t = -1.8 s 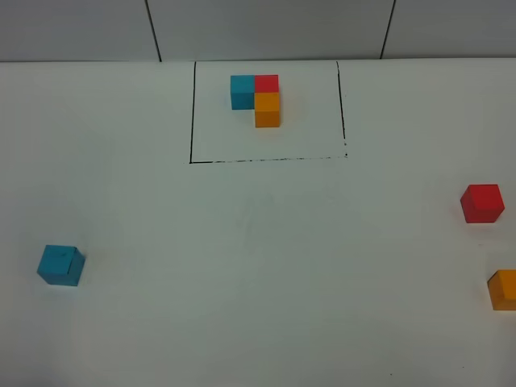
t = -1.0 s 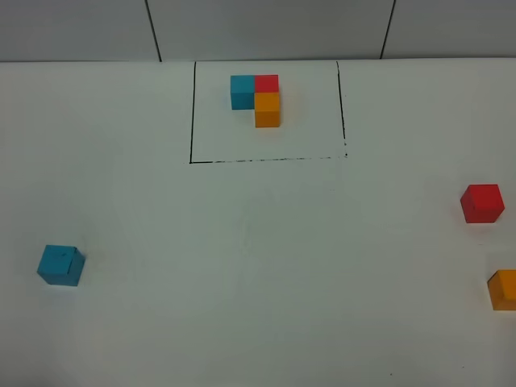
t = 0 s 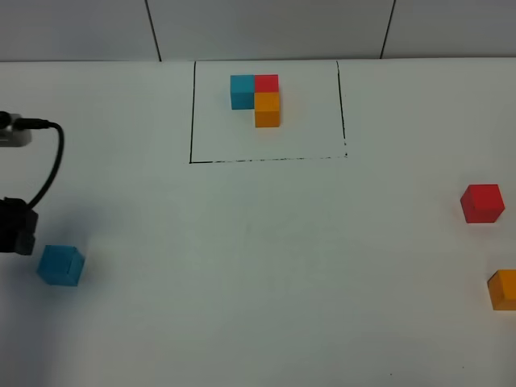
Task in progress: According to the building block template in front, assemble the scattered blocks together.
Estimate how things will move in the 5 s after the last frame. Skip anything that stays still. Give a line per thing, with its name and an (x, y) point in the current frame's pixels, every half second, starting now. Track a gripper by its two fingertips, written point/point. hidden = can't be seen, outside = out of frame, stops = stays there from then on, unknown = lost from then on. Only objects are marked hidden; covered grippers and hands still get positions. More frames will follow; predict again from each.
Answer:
blue cube: (61, 265) (61, 265) (61, 265) (81, 241) (107, 208) (144, 178) (209, 169) (238, 184) (244, 188) stops
left gripper: (24, 252)/(29, 226) (50, 258)/(57, 233) (77, 264)/(84, 239) (99, 242)/(98, 220) (121, 211)/(107, 193) (153, 185)/(133, 166) (210, 184)/(208, 158) (235, 200)/(239, 173) (240, 206)/(244, 177) (240, 206)/(244, 176) (238, 179)/(237, 154)

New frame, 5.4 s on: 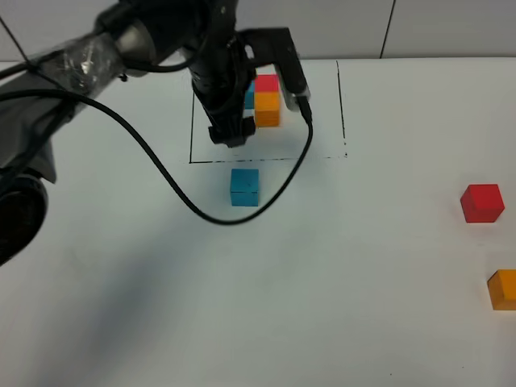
left gripper: (236, 145)/(228, 127) (108, 120)/(89, 109) outside outside outside outside outside outside outside outside outside

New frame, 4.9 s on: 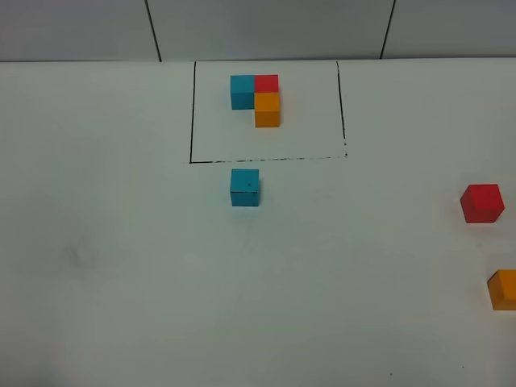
red cube: (482, 203) (482, 203) (482, 203) (482, 203) (482, 203) (476, 197) (461, 182) (442, 169) (340, 180) (306, 186) (289, 190)
right gripper: outside outside outside outside (467, 206)/(463, 178) (457, 205)/(458, 177) (445, 202)/(457, 172) (431, 200)/(453, 167) (354, 214)/(347, 174) (320, 211)/(314, 176) (301, 214)/(298, 179)

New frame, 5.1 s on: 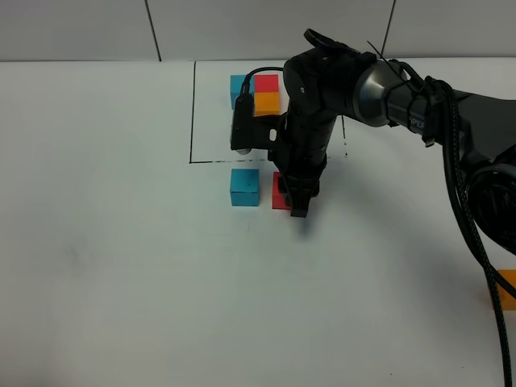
red cube: (286, 190) (279, 188) (276, 186) stops
right gripper: (298, 214)/(296, 180) (292, 213)/(289, 177) (289, 212)/(286, 176) stops

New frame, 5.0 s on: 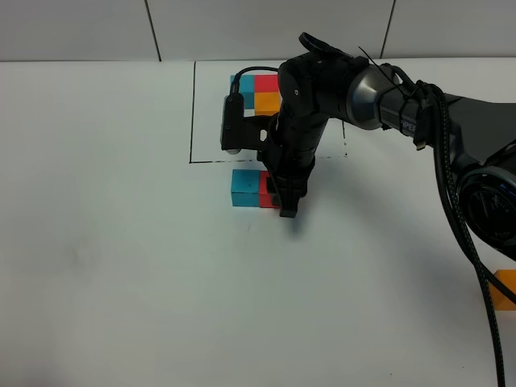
orange cube: (507, 290) (507, 290) (507, 290) (507, 290) (507, 290) (507, 290) (507, 290) (500, 292) (479, 291) (357, 255) (285, 234)
right gripper: (288, 215)/(285, 179) (290, 215)/(284, 179) (288, 216)/(283, 178) (324, 221)/(319, 185) (413, 231)/(404, 202) (452, 257)/(443, 229) (482, 286)/(474, 257) (486, 301)/(497, 282) (464, 303)/(503, 300) (339, 268)/(378, 265) (267, 247)/(304, 244)

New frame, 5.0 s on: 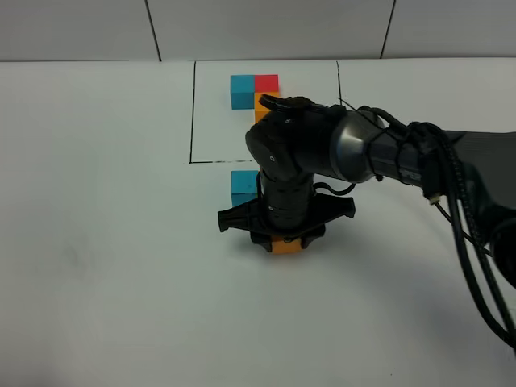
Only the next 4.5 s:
orange cube: (285, 235) (275, 229) (275, 221) (272, 217) (271, 215) (271, 214) stops
right gripper: (268, 248)/(305, 244) (258, 242)/(294, 240) (257, 235)/(293, 232) (254, 231)/(291, 229) stops

